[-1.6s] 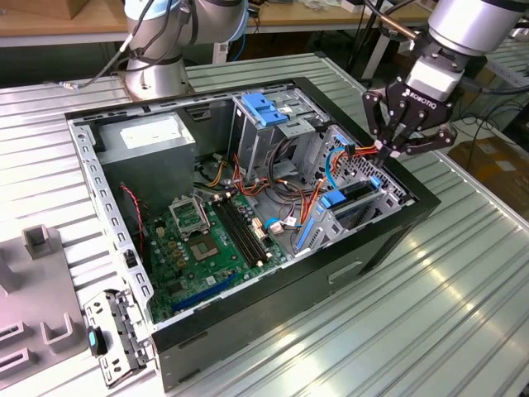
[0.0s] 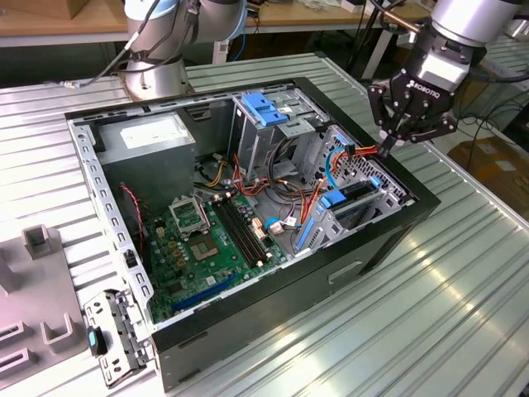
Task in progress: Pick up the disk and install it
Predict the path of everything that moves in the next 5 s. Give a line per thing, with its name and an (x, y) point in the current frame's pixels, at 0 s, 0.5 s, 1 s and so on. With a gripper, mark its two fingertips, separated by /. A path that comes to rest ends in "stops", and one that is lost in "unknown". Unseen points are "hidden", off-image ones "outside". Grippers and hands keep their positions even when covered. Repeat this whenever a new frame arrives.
gripper: (384, 151)/(385, 151) (382, 146)/(383, 146) (380, 142)/(380, 142) (380, 143)/(380, 143) (383, 142)/(383, 142) (381, 142)/(385, 143) (378, 142)/(386, 143) (378, 143)/(386, 144) (375, 145)/(387, 145) stops

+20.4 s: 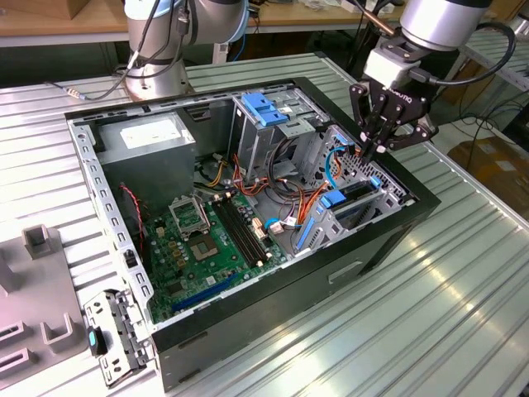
SATA power cable with black connector: (356, 152) (356, 152) (356, 153) (355, 153) (355, 154) (355, 154) (354, 154) (354, 156) (351, 159) (348, 162) (349, 165)
gripper: (367, 154)/(371, 157) (367, 154)/(370, 157) (366, 155)/(370, 158) (366, 156)/(369, 158) (366, 156)/(369, 159) (365, 156)/(369, 159) (365, 156)/(368, 159) (366, 157)/(369, 160) (363, 162)/(366, 165) (359, 167)/(362, 170) (360, 171)/(363, 174)

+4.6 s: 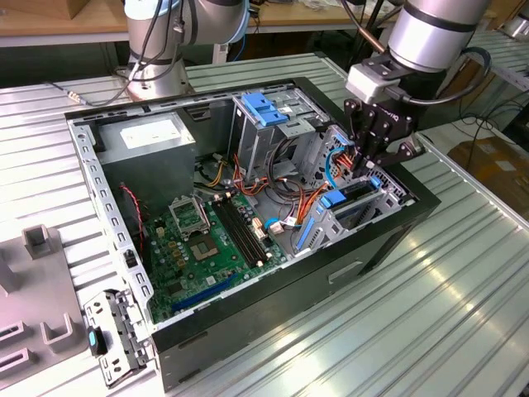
gripper: (359, 168)/(362, 171) (361, 172)/(364, 175) (361, 174)/(365, 177) (362, 174)/(365, 177) (362, 175)/(365, 178) (361, 176)/(364, 179) (359, 180)/(362, 183) (360, 174)/(366, 181) (361, 173)/(367, 179) stops

